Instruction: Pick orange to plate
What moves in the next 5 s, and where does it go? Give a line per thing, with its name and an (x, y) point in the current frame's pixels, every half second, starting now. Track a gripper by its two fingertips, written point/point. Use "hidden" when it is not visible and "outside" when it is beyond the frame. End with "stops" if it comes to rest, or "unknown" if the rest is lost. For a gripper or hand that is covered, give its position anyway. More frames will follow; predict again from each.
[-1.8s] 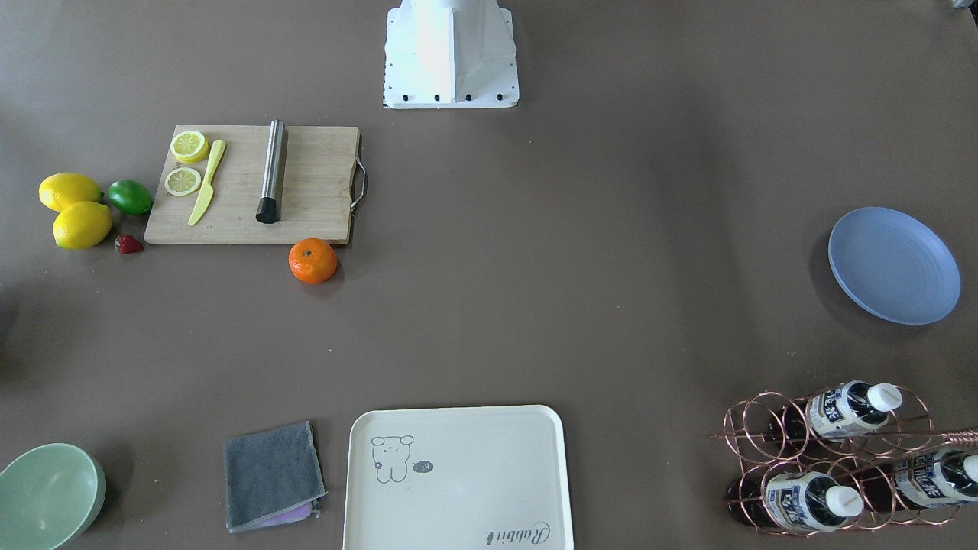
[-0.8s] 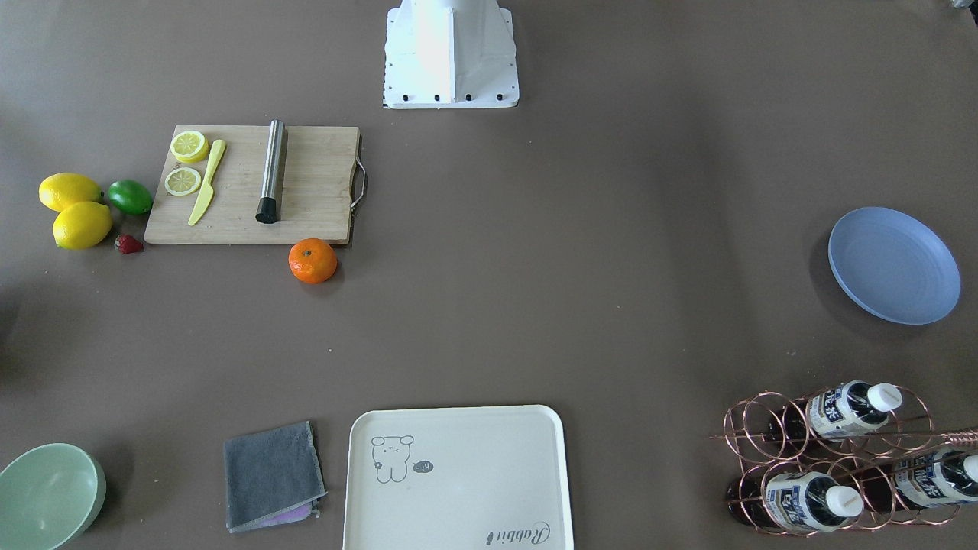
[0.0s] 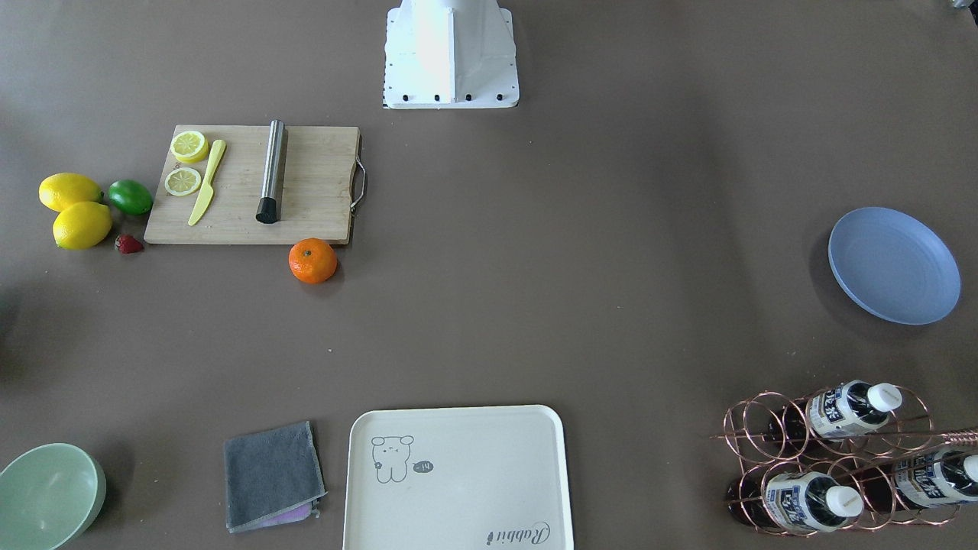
blue plate: (894, 266) (894, 266) (894, 266) (894, 266) (894, 266) (894, 266) (871, 270) (841, 274) (761, 268) (641, 254) (530, 240)
robot's left gripper: outside outside outside outside/(952, 252) outside/(935, 255) (964, 264)/(923, 257) (944, 266)/(921, 262) (920, 272)/(917, 271) (816, 259)/(814, 258) (646, 236)/(644, 235) (544, 217)/(542, 217)
robot's right gripper: outside outside outside outside outside outside outside outside (5, 233)/outside (163, 231)/(99, 245) (280, 230)/(222, 241)

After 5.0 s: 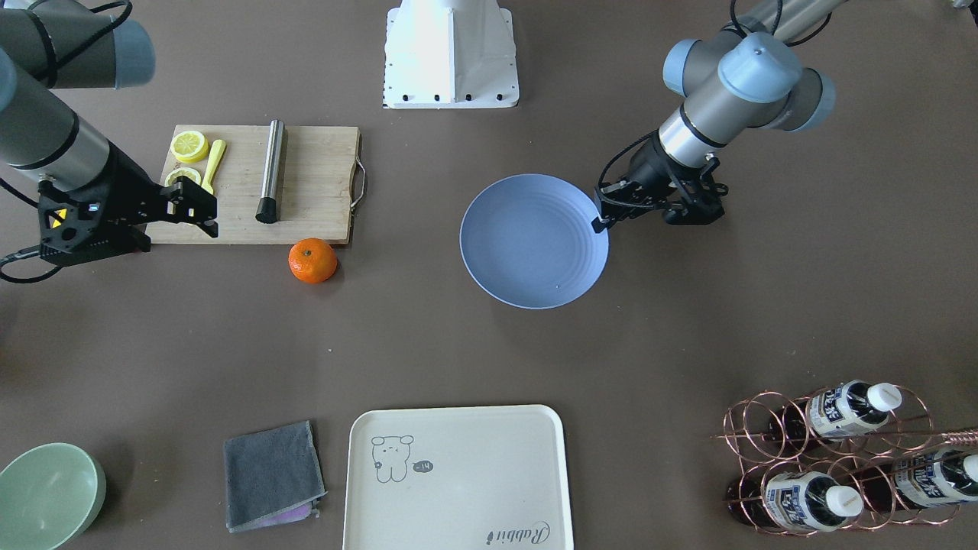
blue plate: (533, 241) (494, 227) (458, 214) stops
orange: (312, 261) (312, 261) (312, 261) (317, 258) (322, 254) (359, 242) (401, 228) (443, 214) (455, 208) stops
robot's left gripper: (550, 219)/(548, 219) (518, 206)/(516, 206) (517, 204)/(514, 204) (523, 204)/(508, 204) (532, 199)/(497, 198) (600, 219)/(560, 215) (665, 233)/(620, 228) (689, 235)/(642, 232) (694, 235)/(648, 233) (715, 237)/(667, 234) (855, 240)/(801, 234)
robot's right gripper: (273, 231)/(214, 242) (325, 232)/(270, 240) (339, 249)/(285, 255) (344, 264)/(295, 272) (345, 261)/(303, 268) (416, 224)/(372, 229) (465, 216)/(425, 220) (472, 218)/(433, 222) (482, 213)/(439, 217) (458, 227)/(405, 232) (243, 258)/(179, 272)

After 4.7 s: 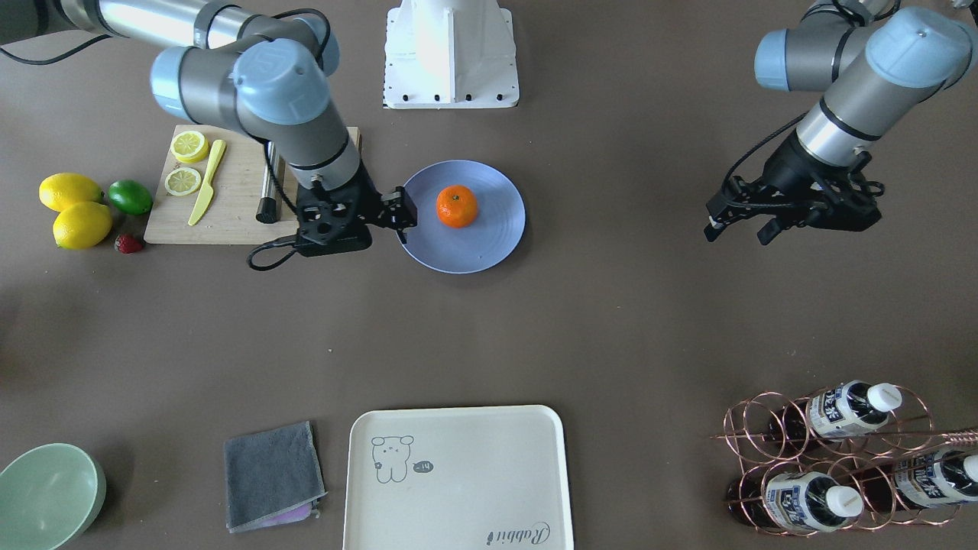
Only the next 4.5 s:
robot's left gripper: (753, 241)/(704, 238) (920, 233)/(864, 224) outside outside outside outside stops
robot's right gripper: (406, 238)/(349, 246) (137, 262)/(69, 279) outside outside outside outside stops

